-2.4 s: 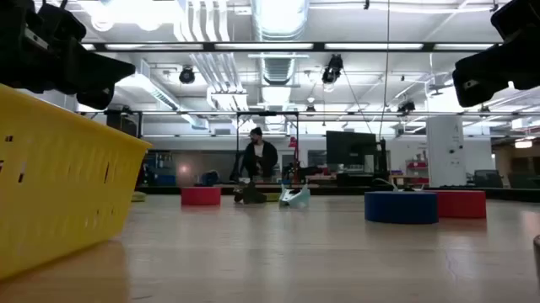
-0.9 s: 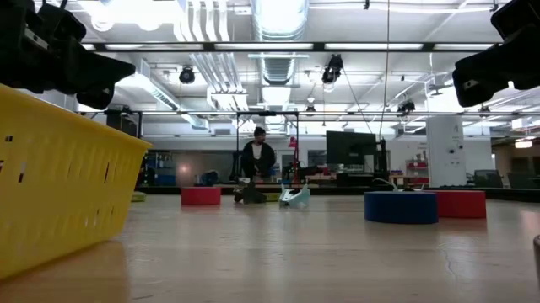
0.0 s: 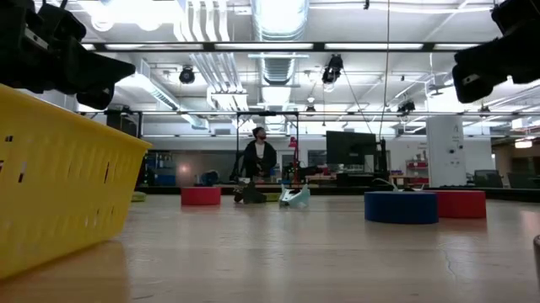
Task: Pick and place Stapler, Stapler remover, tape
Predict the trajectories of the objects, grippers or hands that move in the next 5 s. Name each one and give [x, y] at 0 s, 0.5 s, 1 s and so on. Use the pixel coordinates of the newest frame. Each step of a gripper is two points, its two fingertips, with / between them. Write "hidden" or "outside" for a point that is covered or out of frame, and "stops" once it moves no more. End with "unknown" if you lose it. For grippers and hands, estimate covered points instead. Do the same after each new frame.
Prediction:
red tape roll: [454, 204] [454, 204] [454, 204] [454, 204] [454, 203] [457, 197] [460, 199] [458, 191] [464, 197] [470, 205] [469, 200]
robot's right gripper: [458, 56]/[458, 57] [452, 14]/[452, 15] [410, 78]/[408, 105] [431, 143]/[437, 154] [443, 186]/[449, 189] [438, 193]/[443, 196] [438, 181]/[442, 187] [443, 186]/[444, 191] [455, 186]/[454, 188] [461, 194]/[460, 197] [466, 212]/[462, 208]

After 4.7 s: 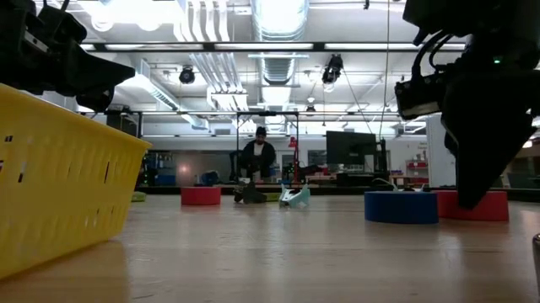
red tape roll: [470, 205] [468, 196] [505, 124] hidden hidden hidden hidden hidden hidden hidden hidden
robot's right gripper: [464, 206]/[462, 204] [464, 197]/[460, 198] [510, 116]/[494, 146] outside outside outside outside outside [510, 96]/[493, 110] [394, 104]/[398, 123] [385, 172]/[388, 176]

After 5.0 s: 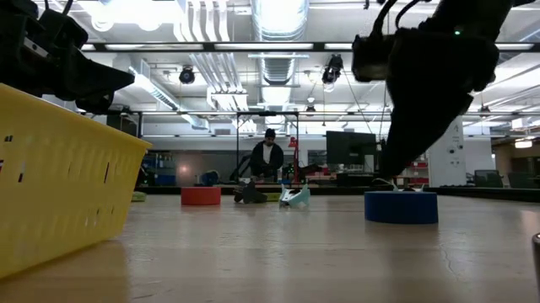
blue tape roll: [401, 207] [399, 207] [402, 198] [406, 188] hidden hidden hidden hidden hidden hidden hidden
robot's right gripper: [385, 172]/[388, 176] [385, 203]/[388, 200] [383, 203]/[385, 201] [392, 185]/[391, 186] [447, 107]/[443, 127] outside outside outside outside outside [520, 37]/[520, 69]

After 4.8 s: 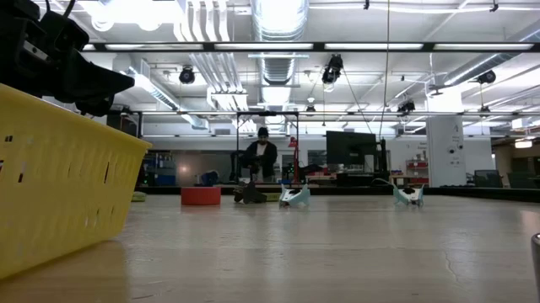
orange-red tape roll: [201, 196] [201, 196] [201, 196] [201, 196] [201, 196] [201, 196] [201, 196] [201, 196] [199, 195] [216, 176] [271, 55]
robot's left gripper: [130, 93]/[130, 92] [130, 93]/[130, 92] [131, 92]/[130, 91] [139, 38]/[138, 37] [160, 99]/[160, 83] [190, 118]/[201, 100] [198, 168]/[214, 166] [199, 195]/[213, 196] [200, 196]/[214, 195] [217, 183]/[230, 175] [284, 64]/[286, 27]
robot's right gripper: outside [496, 15]/[491, 46] [469, 27]/[469, 28] [459, 27]/[459, 27] [445, 38]/[445, 38] [445, 40]/[445, 41] [444, 36]/[444, 36] [444, 37]/[444, 37] [444, 42]/[444, 42] [439, 37]/[439, 37] [388, 3]/[391, 18]

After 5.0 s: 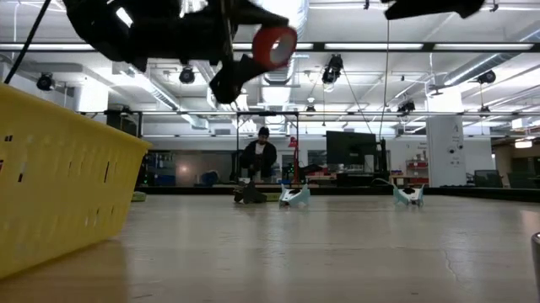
orange-red tape roll: [275, 46] [283, 8] hidden hidden hidden hidden hidden [369, 6] [457, 15] hidden hidden
robot's left gripper: [285, 58]/[287, 20] [299, 2]/outside outside outside outside outside outside outside outside [299, 2]/outside [299, 2]/outside
robot's right gripper: [383, 1]/[387, 16] outside outside outside outside outside outside outside outside/[538, 57] outside outside

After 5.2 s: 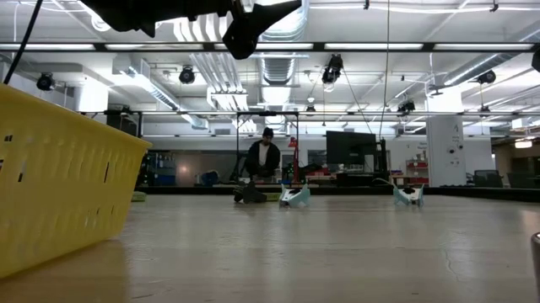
robot's left gripper: [298, 2]/outside [298, 3]/outside [252, 64]/outside [107, 163]/[105, 154] [17, 157]/[6, 164] outside outside outside [4, 185]/outside [138, 123]/[133, 126] [242, 27]/[247, 22]
robot's right gripper: outside outside outside outside outside outside outside outside outside outside/[531, 83] outside/[392, 48]

